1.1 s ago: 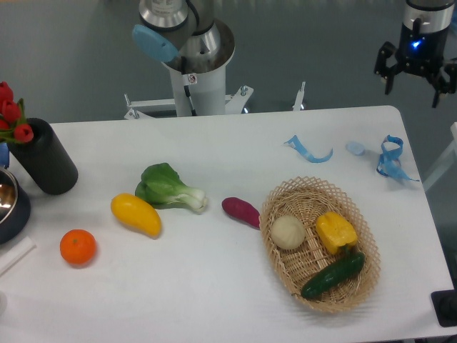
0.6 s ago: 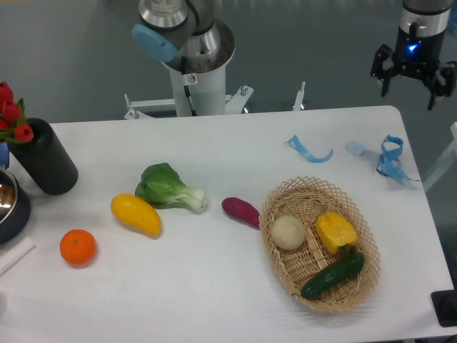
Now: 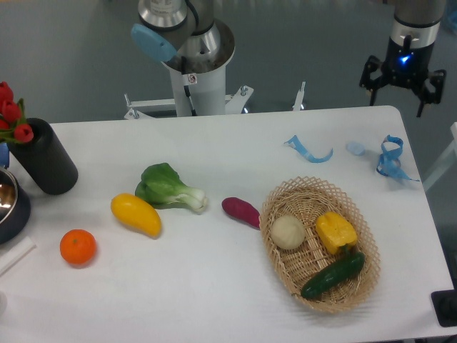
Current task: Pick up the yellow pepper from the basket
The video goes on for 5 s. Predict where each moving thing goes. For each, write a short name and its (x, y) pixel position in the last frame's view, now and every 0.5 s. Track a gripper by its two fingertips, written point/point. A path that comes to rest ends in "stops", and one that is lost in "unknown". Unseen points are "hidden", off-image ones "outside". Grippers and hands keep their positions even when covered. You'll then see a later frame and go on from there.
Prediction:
yellow bell pepper: (336, 233) (336, 233) (336, 233) (336, 233) (336, 233) (336, 233) (336, 233) (337, 233) (340, 233) (342, 231) (366, 207)
gripper: (417, 113)/(374, 102) (407, 132)/(362, 127) (385, 158)/(343, 160) (376, 203)/(336, 210) (367, 218)/(328, 223) (363, 228)/(324, 233) (359, 230)/(321, 234) (361, 232)/(323, 236) (358, 234)/(328, 237) (354, 235)/(334, 237) (373, 217)/(351, 216)

